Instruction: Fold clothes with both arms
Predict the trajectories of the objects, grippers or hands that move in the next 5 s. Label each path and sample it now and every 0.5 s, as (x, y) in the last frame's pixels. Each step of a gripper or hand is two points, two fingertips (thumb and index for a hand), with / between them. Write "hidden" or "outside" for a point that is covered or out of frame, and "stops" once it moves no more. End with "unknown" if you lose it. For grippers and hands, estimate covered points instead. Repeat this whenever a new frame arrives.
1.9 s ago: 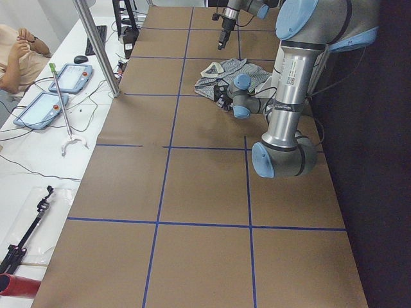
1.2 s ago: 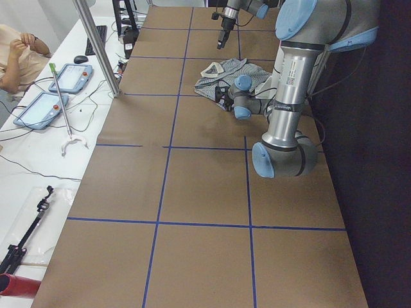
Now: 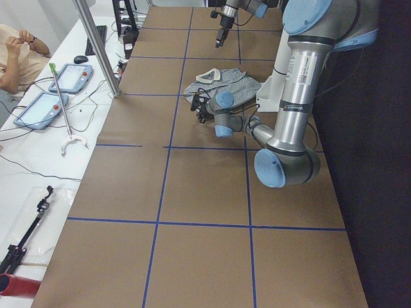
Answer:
striped shirt with white collar: (223, 90) (201, 101) (185, 109) stops
robot's left gripper: (199, 116)/(199, 116) (154, 117)/(154, 117) (135, 119)/(135, 119) (145, 128)/(147, 122) (160, 136)/(162, 129) (162, 138)/(164, 132) stops
robot's right gripper: (216, 48)/(220, 47) (214, 46)/(218, 45) (212, 46)/(216, 45) (202, 63)/(206, 61) (204, 84)/(205, 77) (208, 96)/(205, 88) (213, 103)/(209, 94) (217, 105)/(212, 96) (218, 102)/(212, 93) (217, 87)/(210, 78) (216, 88)/(209, 80)

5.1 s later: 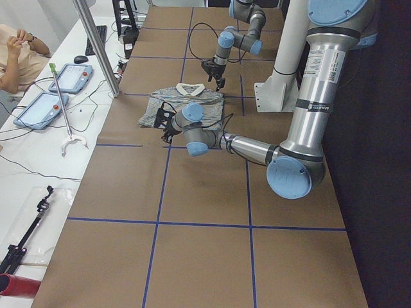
robot's right gripper: (216, 91)/(209, 82) (222, 97)/(215, 89) (223, 98)/(218, 92) (221, 100)/(217, 94) (219, 98)/(219, 97) (218, 93)/(218, 93) (218, 87)/(218, 87) (221, 89)/(220, 89) (222, 92)/(219, 87) (218, 92)/(221, 89) (215, 93)/(220, 90)

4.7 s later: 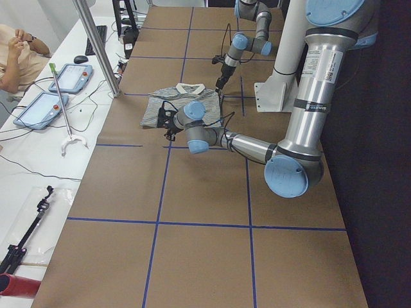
striped shirt with white collar: (184, 108) (184, 108) (184, 108) (184, 108) (184, 108) (184, 107) (186, 106) (191, 104) (194, 102) stops
robot's left gripper: (166, 136)/(167, 129) (166, 135)/(167, 128) (166, 135)/(167, 128) (166, 135)/(167, 128) (166, 134)/(167, 127) (166, 134)/(167, 127) (175, 121)/(175, 114) (208, 108)/(205, 100) (235, 110)/(230, 102) (242, 114)/(237, 107) (238, 115)/(233, 108)
robot's right gripper: (216, 92)/(220, 89) (215, 93)/(220, 90) (213, 95)/(218, 92) (213, 96)/(218, 93) (215, 96)/(218, 94) (216, 94)/(216, 94) (217, 85)/(217, 85) (219, 79)/(220, 79) stops

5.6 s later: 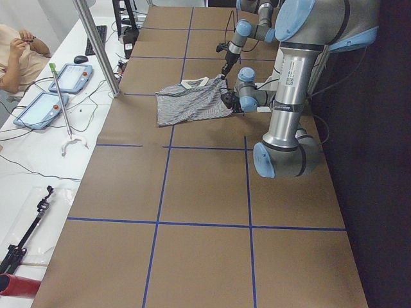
striped shirt with white collar: (194, 102) (194, 101) (190, 102) (188, 103) (185, 103) (183, 103) stops
robot's left gripper: (235, 113)/(232, 109) (233, 104)/(233, 104) (226, 91)/(226, 91) (197, 94)/(197, 94) (186, 99)/(186, 98) (174, 109)/(174, 109) (153, 121)/(153, 116) (155, 119)/(156, 106) (160, 115)/(161, 101) stops
robot's right gripper: (222, 79)/(222, 79) (223, 78)/(223, 78) (218, 71)/(218, 70) (196, 73)/(197, 72) (186, 75)/(187, 75) (177, 81)/(177, 81) (160, 82)/(162, 80) (154, 77)/(158, 71) (165, 83)/(168, 79) (169, 85)/(170, 84) (167, 85)/(170, 82)

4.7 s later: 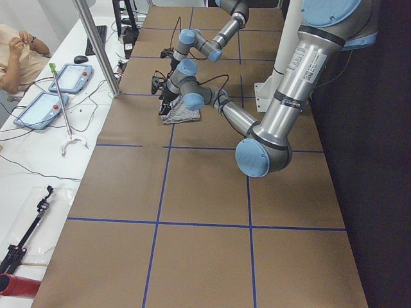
robot's left gripper: (160, 115)/(160, 100) (160, 115)/(160, 101) (160, 115)/(160, 101) (160, 115)/(160, 101) (161, 115)/(161, 101) (161, 115)/(161, 101) (161, 115)/(161, 101) (163, 118)/(163, 104) (166, 128)/(170, 112) (154, 171)/(166, 153) (161, 208)/(173, 185)
robot's right gripper: (169, 85)/(170, 84) (167, 86)/(171, 82) (168, 86)/(171, 84) (170, 85)/(170, 85) (162, 82)/(162, 82) (158, 83)/(158, 83) (157, 82)/(157, 82) (151, 79)/(156, 73) (150, 54)/(153, 48) (158, 19)/(159, 15) (177, 4)/outside

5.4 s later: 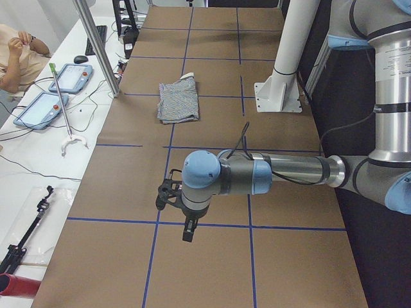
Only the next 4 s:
human hand on the left: (19, 41)/(22, 40) (20, 41)/(23, 39) (20, 42)/(24, 41) (21, 42)/(25, 41) (21, 41)/(24, 40) (14, 37)/(16, 34) (8, 32)/(7, 28) (3, 29)/(1, 23) (4, 30)/(2, 24)
robot's left gripper: (187, 235)/(195, 210) (190, 236)/(198, 212) (184, 206)/(193, 186) (196, 211)/(201, 189) (197, 211)/(200, 189) (195, 208)/(199, 186) (194, 210)/(197, 188) (193, 212)/(196, 190) (192, 213)/(195, 190)
robot's right gripper: (191, 7)/(187, 2) (199, 12)/(195, 7) stops

